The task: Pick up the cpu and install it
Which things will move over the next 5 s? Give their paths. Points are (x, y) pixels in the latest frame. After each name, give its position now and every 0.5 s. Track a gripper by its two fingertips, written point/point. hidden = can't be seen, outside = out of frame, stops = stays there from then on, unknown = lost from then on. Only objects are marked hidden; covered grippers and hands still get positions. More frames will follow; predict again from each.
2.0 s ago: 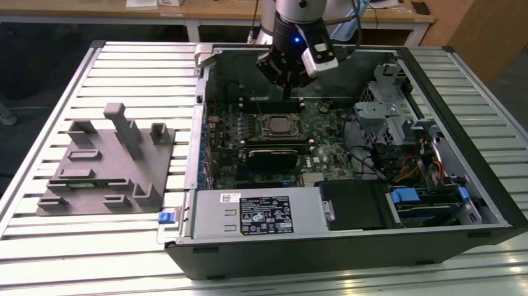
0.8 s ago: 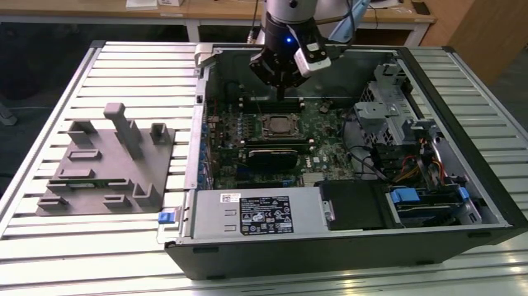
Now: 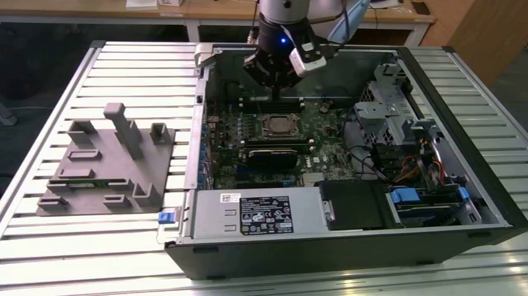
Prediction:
gripper: (273, 105)/(273, 105) (265, 106)/(265, 106) (260, 106)/(260, 106) (257, 106)/(257, 106) (254, 107)/(253, 107) (251, 107)/(251, 107) (250, 106)/(250, 106) stops

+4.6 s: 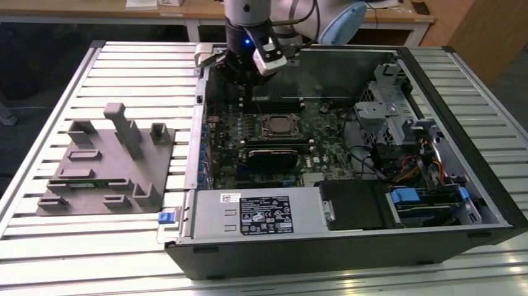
thin metal CPU socket lever: (259, 108) (260, 107) (261, 106) (264, 106) (268, 107) (272, 107) stops
gripper: (249, 102)/(249, 102) (251, 102)/(251, 102) (257, 102)/(257, 102) (262, 101)/(262, 101) (263, 100)/(262, 100) (263, 100)/(263, 100) (264, 102)/(264, 102) (266, 104)/(266, 104) (269, 104)/(269, 104) stops

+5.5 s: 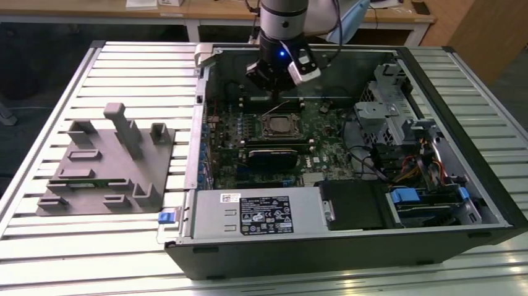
gripper: (274, 105)/(274, 105) (276, 106)/(276, 106) (278, 107)/(277, 107) (279, 107)/(279, 107) (281, 108)/(281, 108) (282, 109)/(282, 109) (283, 110)/(283, 110) (284, 111)/(283, 111) (284, 112)/(284, 112) stops

